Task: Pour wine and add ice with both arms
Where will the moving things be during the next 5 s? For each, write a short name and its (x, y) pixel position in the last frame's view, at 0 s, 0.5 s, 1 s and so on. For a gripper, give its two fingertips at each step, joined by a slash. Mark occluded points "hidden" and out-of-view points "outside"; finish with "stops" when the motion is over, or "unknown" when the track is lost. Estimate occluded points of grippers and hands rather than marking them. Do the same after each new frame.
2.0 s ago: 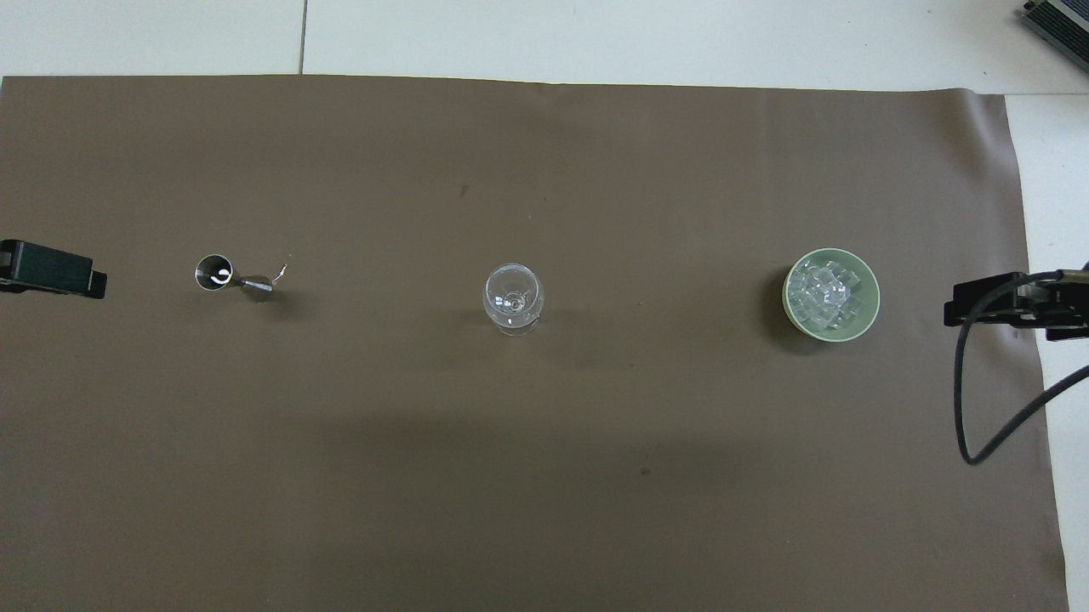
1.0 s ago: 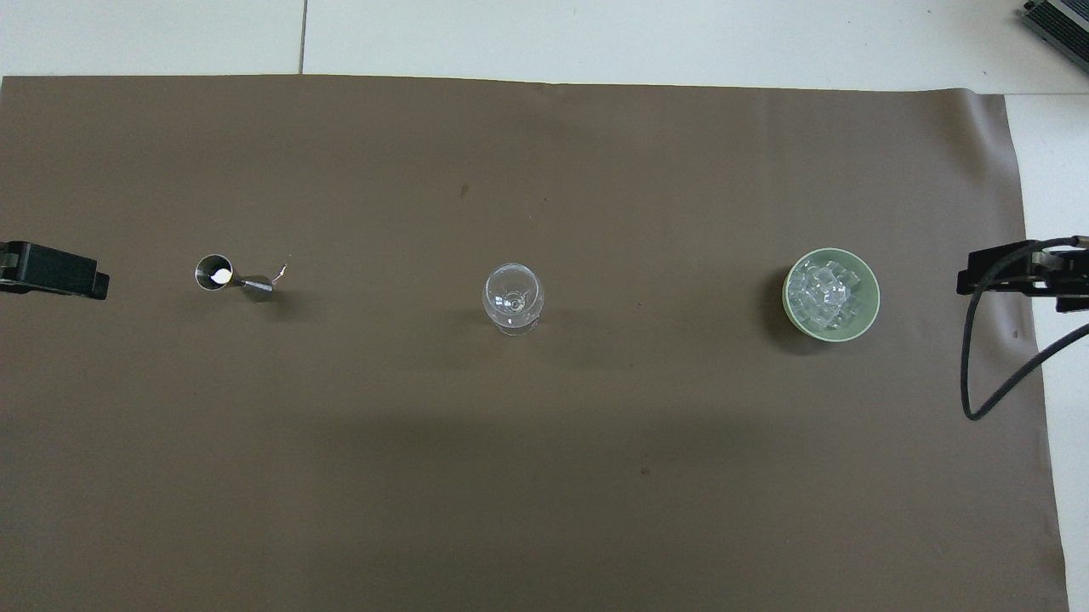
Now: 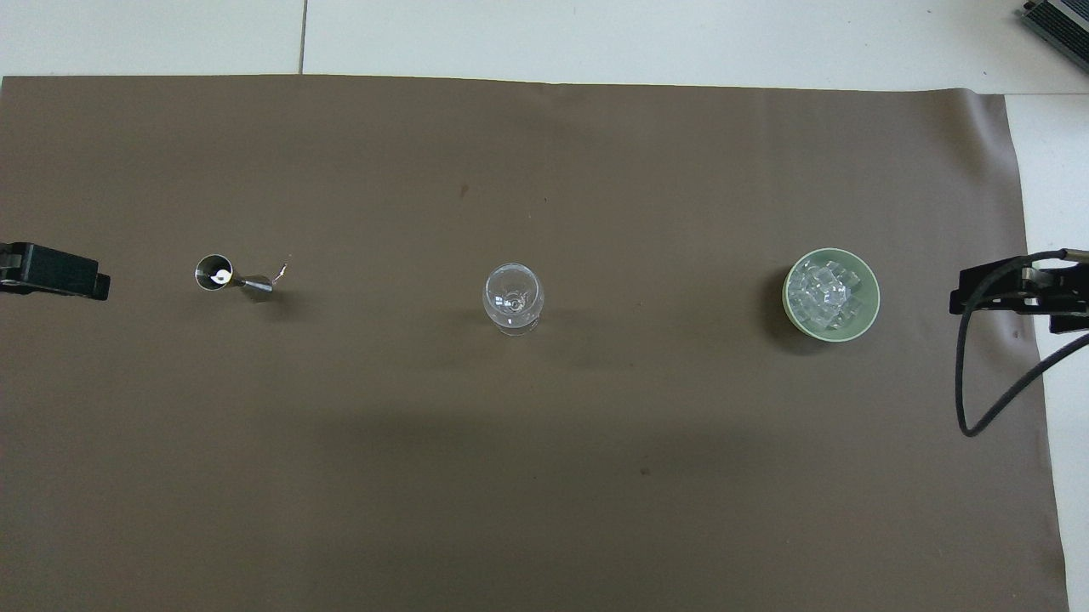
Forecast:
robot's left gripper: (97, 286)/outside (103, 288)/(4, 283) (108, 295)/(9, 290) (103, 285)/(3, 280) (98, 282)/outside (108, 263)/(10, 258) (118, 231)/(25, 229) (145, 212)/(57, 224) (157, 200)/(82, 235) (162, 219)/(102, 270) (180, 244)/(131, 300)
robot's right gripper: (1051, 321)/(957, 303) (1062, 323)/(968, 303) (1062, 325)/(967, 305) (1075, 326)/(981, 305) (1070, 324)/(975, 308) stops

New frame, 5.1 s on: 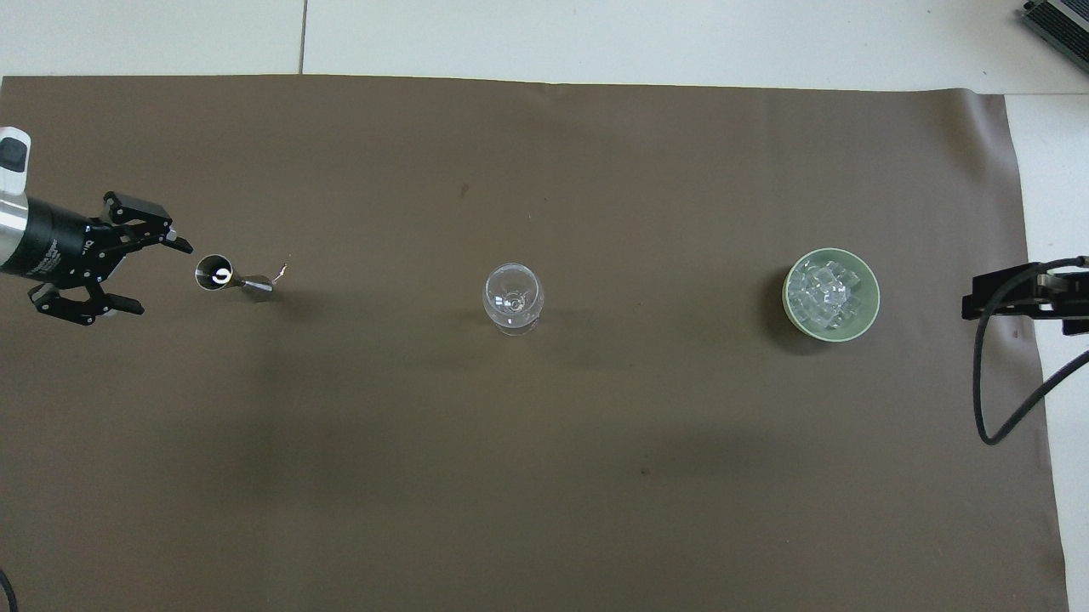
robot's left gripper: (185, 248)/(139, 304) (179, 245)/(149, 308) (161, 233)/(150, 300) (160, 225)/(156, 292) (171, 236)/(173, 300) (171, 242)/(174, 306) (170, 238)/(175, 300) (171, 233)/(178, 295) (179, 233)/(189, 294) (197, 251)/(209, 309) (203, 263)/(220, 320)

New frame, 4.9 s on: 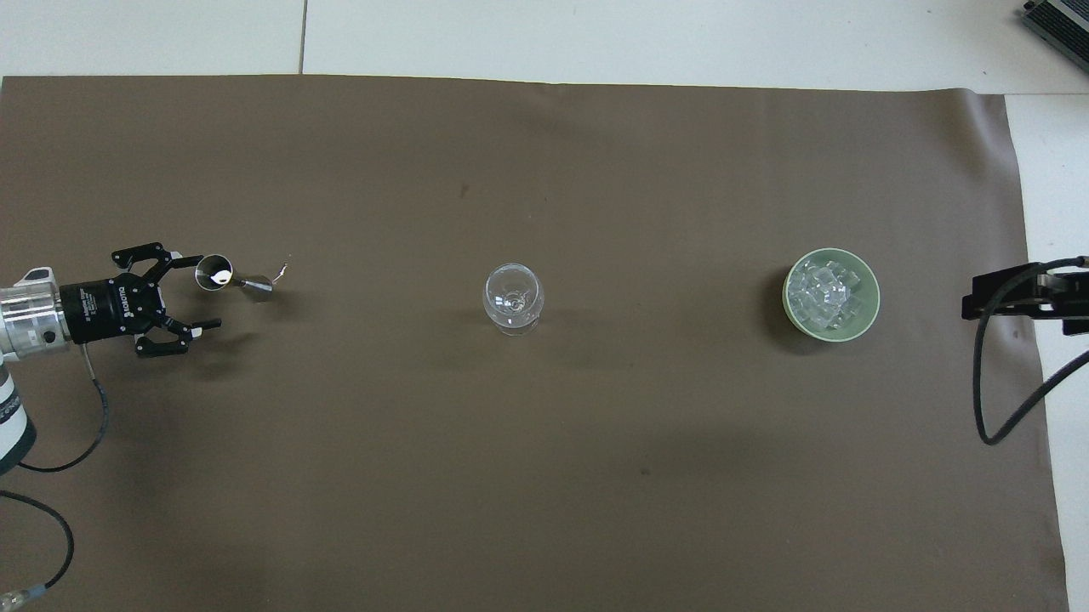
steel jigger: (235, 279) (235, 279) (235, 279) (235, 279) (235, 279) (235, 279) (235, 279) (235, 279) (235, 279) (247, 264) (265, 241)
robot's left gripper: (202, 261)/(218, 318) (221, 269)/(239, 325) (228, 267)/(247, 322) (229, 264)/(250, 319) (227, 256)/(249, 310) (227, 253)/(251, 307) (234, 255)/(255, 301) (249, 269)/(254, 281) (248, 269)/(253, 280) (263, 257)/(268, 270) (281, 232)/(286, 246)

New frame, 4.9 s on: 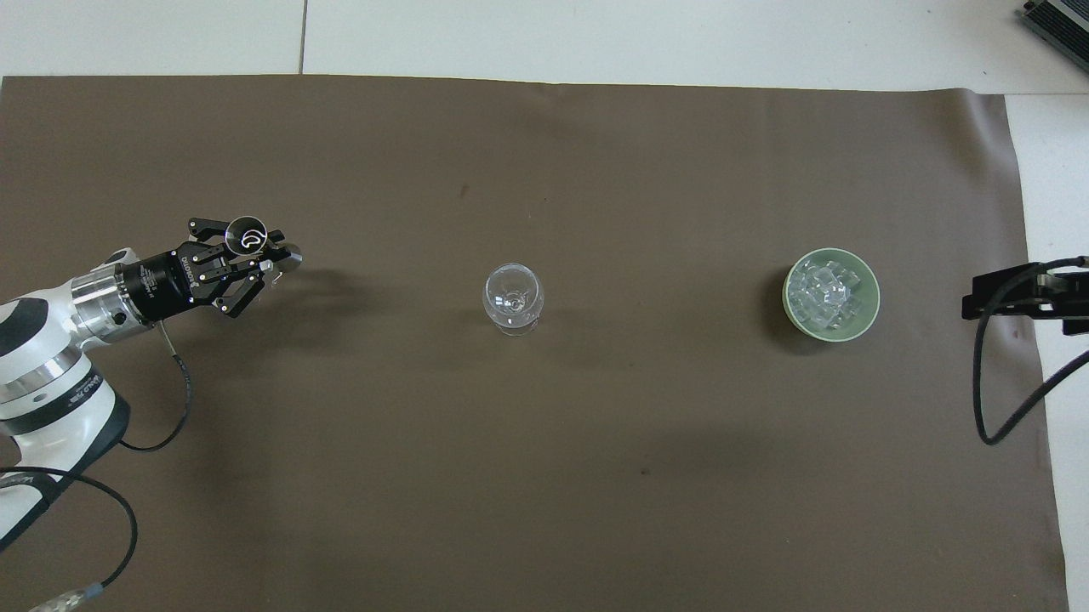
steel jigger: (264, 243) (275, 223) (322, 214) (386, 225) (425, 233) (445, 245) (454, 247) (469, 256) (465, 254) stops
robot's left gripper: (280, 236)/(286, 249) (290, 214)/(297, 229) (335, 204)/(343, 219) (395, 214)/(403, 229) (428, 221)/(436, 236) (448, 228)/(455, 244) (452, 226)/(459, 241) (466, 231)/(470, 246) stops

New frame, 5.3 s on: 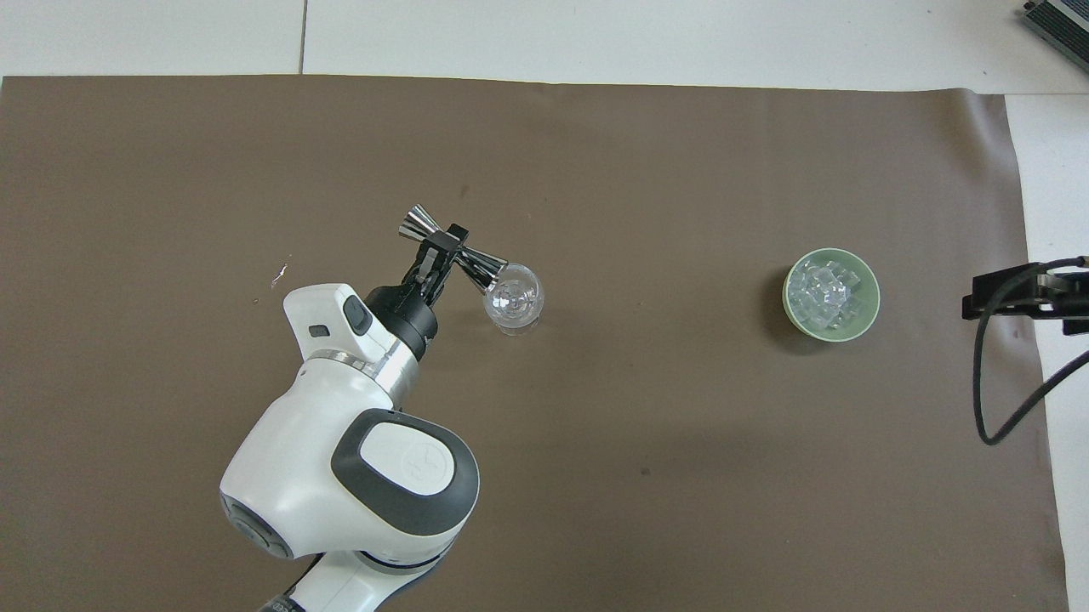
steel jigger: (453, 248) (466, 249) (468, 246) (472, 243) (457, 227) (413, 197) (379, 182) (360, 175) (333, 174) (307, 196) (284, 228)
robot's left gripper: (458, 227)/(454, 238) (473, 228)/(467, 239) (475, 222)/(466, 231) (477, 218)/(468, 227) (472, 211)/(466, 221) (412, 166)/(412, 179) (375, 156)/(380, 172) (354, 156)/(363, 171) (327, 156)/(337, 170) (306, 182)/(315, 196) (299, 218)/(306, 231)
robot's right gripper: (1064, 323)/(969, 308) (1064, 323)/(969, 308) (1064, 323)/(969, 308) (1064, 323)/(969, 308) (1064, 323)/(969, 308) (1064, 323)/(969, 308) (1065, 323)/(971, 308) (1046, 328)/(952, 316) (1044, 329)/(951, 317) (1041, 333)/(948, 322) (1038, 336)/(945, 324)

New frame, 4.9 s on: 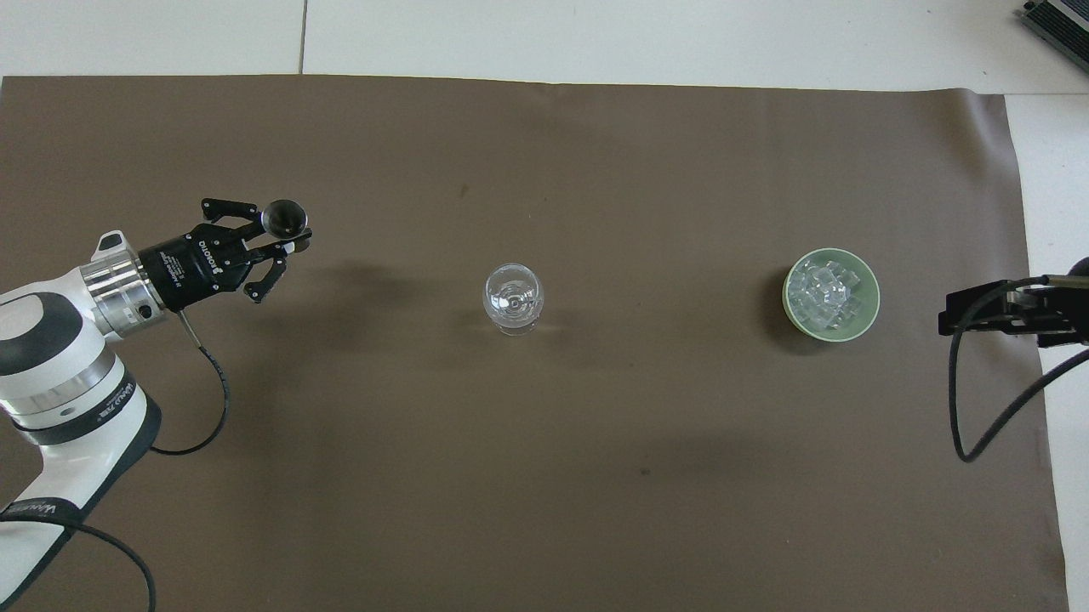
steel jigger: (288, 224) (260, 255) (243, 280) (235, 294) stops
robot's left gripper: (300, 214)/(307, 227) (278, 246)/(284, 259) (257, 269)/(262, 282) (251, 284)/(255, 296) (252, 283)/(258, 300) (239, 269)/(256, 318) (224, 280)/(240, 338) (186, 284)/(191, 346) (159, 269)/(147, 330) (154, 244)/(118, 298) (166, 222)/(104, 265)
robot's right gripper: (1038, 335)/(945, 324) (1020, 345)/(930, 335) (988, 331)/(904, 322) (957, 317)/(879, 314) (910, 313)/(841, 323) (887, 288)/(824, 300) (866, 290)/(818, 300) (859, 289)/(818, 296) (857, 290)/(817, 296) (850, 292)/(818, 297) (840, 294)/(826, 296)

